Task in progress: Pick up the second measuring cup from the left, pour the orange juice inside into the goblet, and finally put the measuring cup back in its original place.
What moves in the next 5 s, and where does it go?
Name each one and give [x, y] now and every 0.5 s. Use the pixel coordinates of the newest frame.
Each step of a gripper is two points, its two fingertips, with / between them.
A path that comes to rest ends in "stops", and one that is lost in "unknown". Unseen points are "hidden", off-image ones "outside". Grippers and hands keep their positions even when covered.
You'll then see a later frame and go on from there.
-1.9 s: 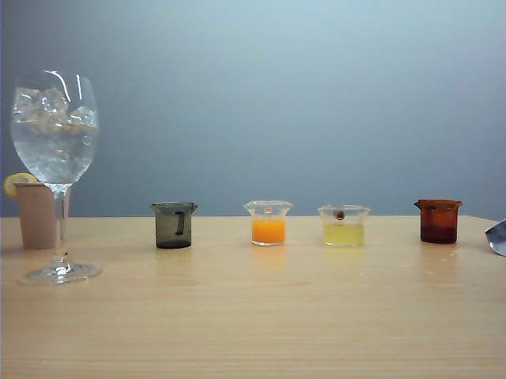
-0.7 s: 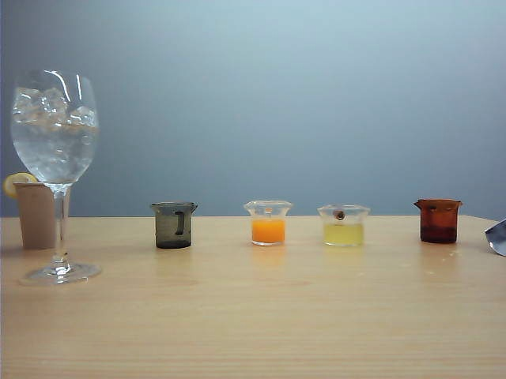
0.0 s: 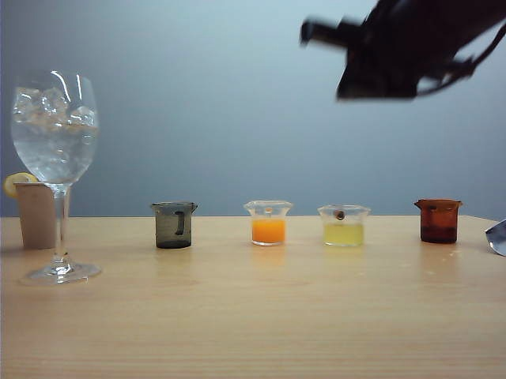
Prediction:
clear measuring cup for orange juice: [268, 223] [268, 223] [268, 223] [268, 223] [268, 223] [270, 223] [272, 222] [271, 216] [266, 201] [260, 186] [235, 131]
robot's left gripper: outside [101, 4]/[101, 4] stops
robot's right gripper: [332, 94]/[333, 95] [289, 187]/[291, 187] [273, 206]/[275, 206] [250, 221]/[298, 225] [237, 220]/[282, 226] [249, 230]/[292, 234] [253, 230]/[296, 235] [246, 229]/[288, 232] [254, 228]/[282, 230] [242, 196]/[270, 197] [210, 138]/[239, 141]

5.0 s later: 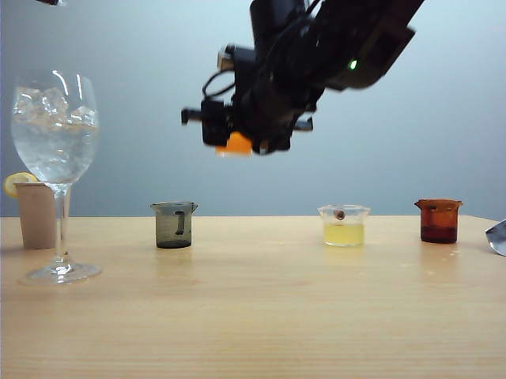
clear measuring cup for orange juice: [235, 132] [220, 76] [211, 70] [207, 69] [186, 63] [163, 31] [153, 34] [142, 40] [128, 46] [121, 42] [115, 38]
robot's left gripper: [101, 4]/[101, 4] [102, 4]/[102, 4] [100, 8]/[100, 8] [47, 20]/[47, 20] outside stops
robot's right gripper: [211, 140]/[239, 142] [193, 79]/[223, 87] [185, 75]/[216, 83] [180, 75]/[211, 84] [159, 70]/[190, 80] [133, 25]/[165, 36] [123, 30]/[155, 40] [115, 47]/[148, 56] [105, 51]/[138, 61] [97, 44]/[129, 53] [85, 48]/[117, 53]

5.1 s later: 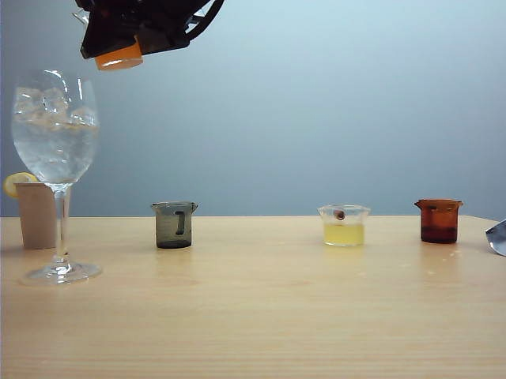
clear measuring cup for orange juice: [113, 39] [112, 37] [109, 37] [97, 23] [96, 27] [96, 27] [96, 28] [101, 26] [103, 25] [101, 22] [100, 19]
robot's right gripper: [87, 49]/[117, 51] [90, 51]/[117, 46] [95, 56]/[118, 44] [84, 41]/[107, 26] [86, 44]/[105, 25] [87, 45]/[104, 23] [89, 46]/[104, 23] [94, 47]/[106, 21] [100, 49]/[109, 21] [94, 38]/[101, 7] [97, 39]/[99, 6]

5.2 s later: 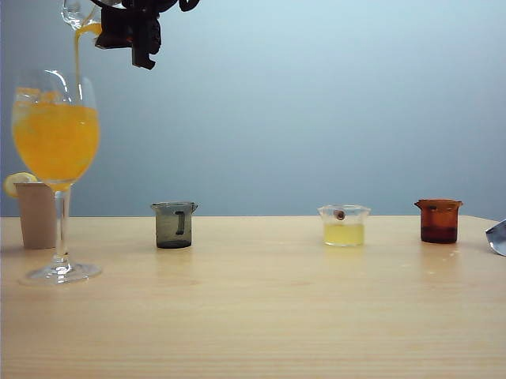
clear measuring cup for orange juice: [99, 17] [99, 14] [96, 9] [89, 2] [112, 9] [156, 29] [202, 81] [246, 134] [262, 181] [256, 207] [250, 224]
robot's right gripper: [97, 39]/[99, 6] [99, 35]/outside [97, 28]/outside [86, 13]/outside [80, 11]/outside [138, 43]/[163, 32] [188, 83]/[214, 84] [224, 141]/[252, 142] [240, 202]/[269, 206] [234, 219]/[262, 222] [226, 231]/[271, 234]

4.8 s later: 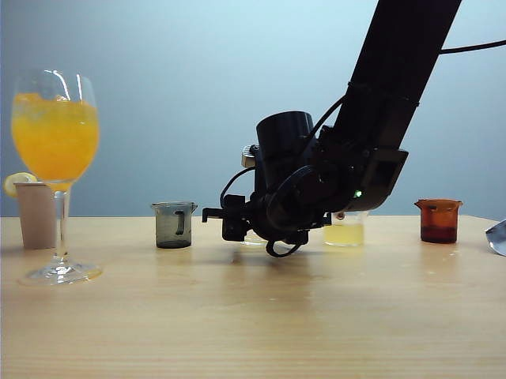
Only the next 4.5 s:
robot's left gripper: outside outside outside outside outside outside [18, 80]/[18, 80] [31, 131]/[31, 131] [27, 131]/[27, 131] outside
robot's right gripper: [236, 230]/[264, 232] [219, 228]/[268, 231] [224, 209]/[275, 212] [288, 114]/[290, 114] outside outside outside [499, 161]/[500, 161] [504, 155]/outside outside

